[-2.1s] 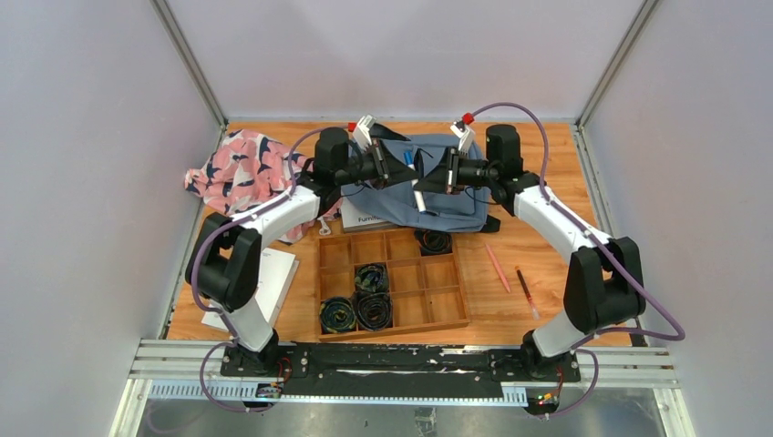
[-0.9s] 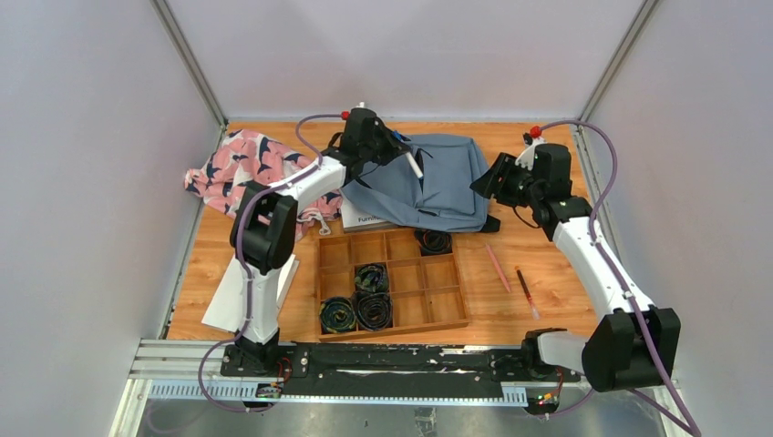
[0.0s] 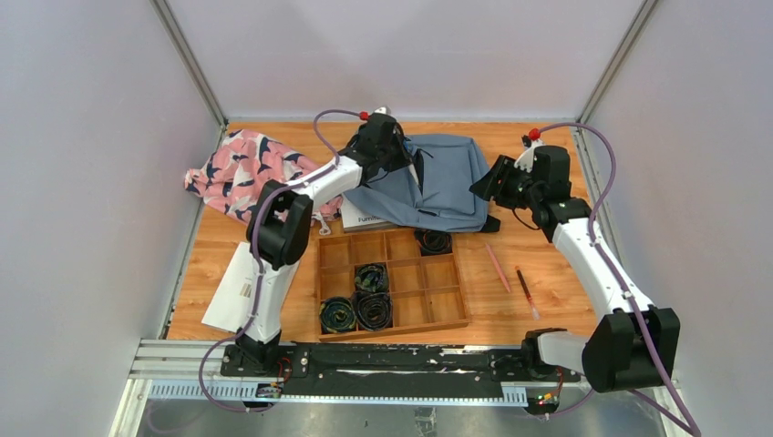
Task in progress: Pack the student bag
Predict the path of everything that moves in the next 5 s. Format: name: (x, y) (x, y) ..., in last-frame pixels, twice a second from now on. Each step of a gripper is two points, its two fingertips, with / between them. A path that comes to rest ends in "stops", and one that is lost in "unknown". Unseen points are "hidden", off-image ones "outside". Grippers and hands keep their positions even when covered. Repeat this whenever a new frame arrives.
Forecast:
white marker with blue cap: (411, 167) (417, 170) (416, 173) (415, 179) (417, 182) hidden hidden hidden hidden hidden hidden
salmon pink pen: (498, 268) (498, 268) (498, 268) (498, 268) (498, 268) (498, 268) (498, 268) (498, 265) (480, 242) (448, 210) (435, 202)
robot's left gripper: (410, 159)/(411, 159) (421, 166)/(422, 166) (416, 175)/(417, 175) (416, 183)/(417, 182) (414, 187)/(427, 180) (406, 163)/(415, 161) (409, 166)/(422, 166) (390, 174)/(408, 172) (398, 182)/(414, 178) (432, 198)/(443, 196) (448, 200)/(448, 200)
robot's right gripper: (471, 187)/(484, 192) (469, 190)/(481, 194) (469, 189)/(481, 194) (469, 189)/(480, 193) (469, 188)/(481, 193) (492, 204)/(507, 210) (492, 253)/(508, 259) (497, 272)/(498, 273) (483, 235)/(483, 235) (442, 218)/(442, 218) (437, 218)/(438, 218)

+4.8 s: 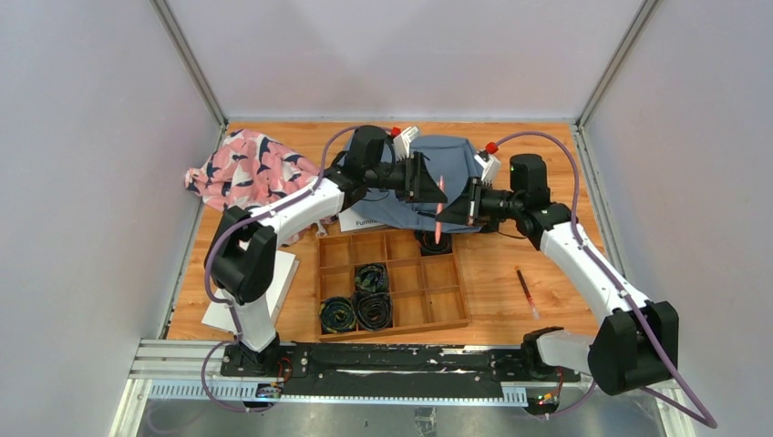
salmon pink pen: (440, 209) (427, 190) (415, 171) (410, 168) (415, 176) hidden hidden hidden hidden hidden hidden
red pen with clear cap: (527, 293) (527, 293) (527, 293) (527, 293) (527, 293) (527, 293) (527, 293) (527, 293) (516, 291) (505, 289) (502, 288)
robot's left gripper: (440, 201)/(447, 199) (440, 185)/(441, 185) (410, 143)/(411, 143) (409, 167)/(410, 167) (420, 175)/(421, 175) (418, 183)/(427, 181) (414, 175)/(424, 173) (405, 170)/(416, 169) (402, 181)/(412, 180) stops
robot's right gripper: (437, 218)/(437, 218) (446, 213)/(464, 215) (491, 203)/(516, 208) (498, 211)/(523, 217) (493, 213)/(516, 219) (510, 217)/(538, 227) (534, 257)/(559, 278) (514, 270)/(536, 291) (506, 272)/(527, 291) (482, 272)/(506, 286) (499, 282)/(508, 286)

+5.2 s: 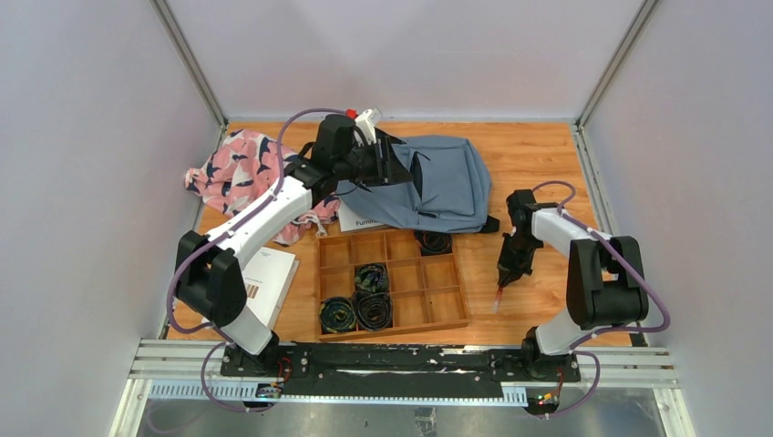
red pen with clear cap: (500, 287) (476, 249) (450, 210) (442, 212) (430, 200) (421, 181) (417, 171) (415, 171) (415, 175) hidden hidden
robot's left gripper: (402, 178)/(412, 177) (419, 184)/(430, 181) (439, 191)/(447, 189) (447, 190)/(450, 189) (438, 179)/(438, 179) (413, 146)/(414, 145) (414, 147)/(415, 146) (410, 138)/(411, 138) (414, 165)/(415, 165) (417, 169)/(418, 168) (409, 174)/(420, 172)
robot's right gripper: (503, 283)/(503, 283) (474, 216)/(474, 216) (446, 207)/(446, 207) (440, 207)/(440, 207) (437, 208)/(455, 209) (477, 202)/(505, 203) (484, 207)/(512, 210) (484, 209)/(512, 211) (482, 213)/(510, 215) stops

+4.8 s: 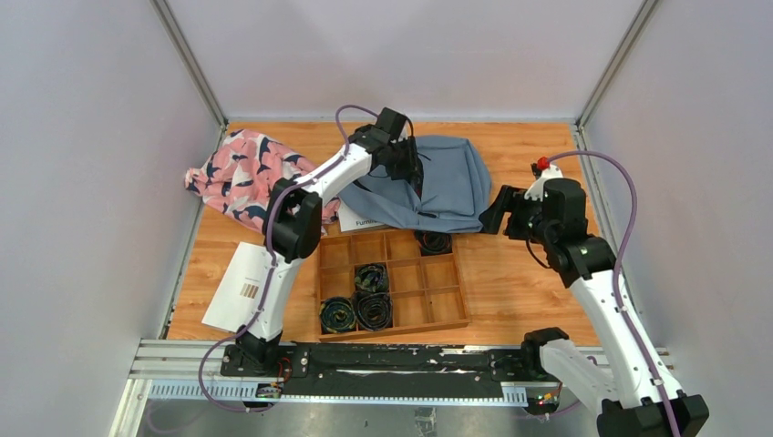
robot's left gripper: (410, 178)/(422, 175) (406, 142)/(418, 140) (398, 169)/(410, 168) (390, 197)/(401, 197) (388, 174)/(401, 172) (403, 155)/(415, 152) (400, 151)/(410, 146) (404, 153)/(413, 148) (406, 153)/(413, 148) (411, 152)/(412, 151) (414, 150)/(415, 150)
robot's right gripper: (481, 215)/(507, 219) (478, 212)/(502, 216) (435, 190)/(443, 191) (426, 199)/(429, 198) (419, 166)/(422, 166) (423, 170)/(426, 171) (420, 147)/(428, 148) (417, 156)/(425, 156) (421, 153)/(425, 154) (420, 156)/(427, 156) (423, 161)/(423, 161)

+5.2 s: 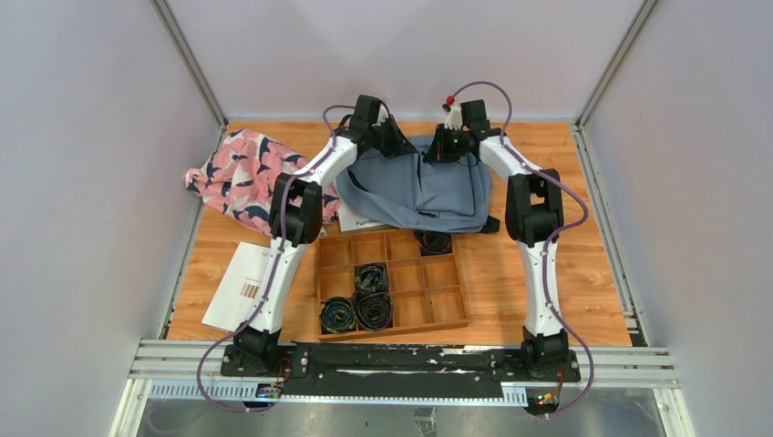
robot's right gripper: (424, 160)/(425, 161) (420, 153)/(422, 153) (419, 153)/(423, 153) (422, 157)/(422, 157) (424, 164)/(424, 164) (424, 171)/(424, 171) (424, 173)/(424, 173) (424, 169)/(424, 169) (424, 170)/(424, 170) (424, 171)/(424, 171) (426, 179)/(426, 179)

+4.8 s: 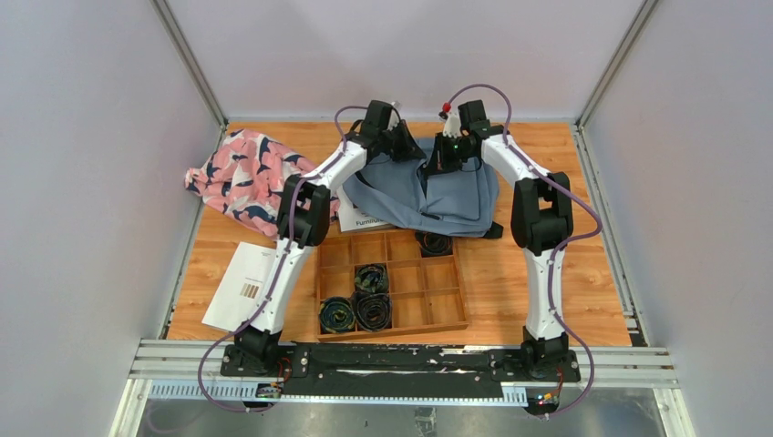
robot's left gripper: (424, 155)/(424, 155) (423, 149)/(423, 149) (421, 147)/(421, 146) (418, 146)/(419, 146) (416, 147)/(421, 144) (402, 118)/(416, 114) (351, 160)/(371, 160) (339, 170)/(358, 169) (354, 176)/(354, 176) (352, 184)/(352, 184) (353, 183)/(353, 183)
robot's right gripper: (425, 174)/(425, 174) (426, 177)/(426, 177) (426, 194)/(426, 194) (430, 213)/(430, 213) (436, 216)/(436, 216) (440, 211)/(453, 210) (423, 178)/(439, 177) (406, 184)/(422, 182) (408, 187)/(424, 186) (369, 179)/(385, 177) (358, 184)/(367, 182)

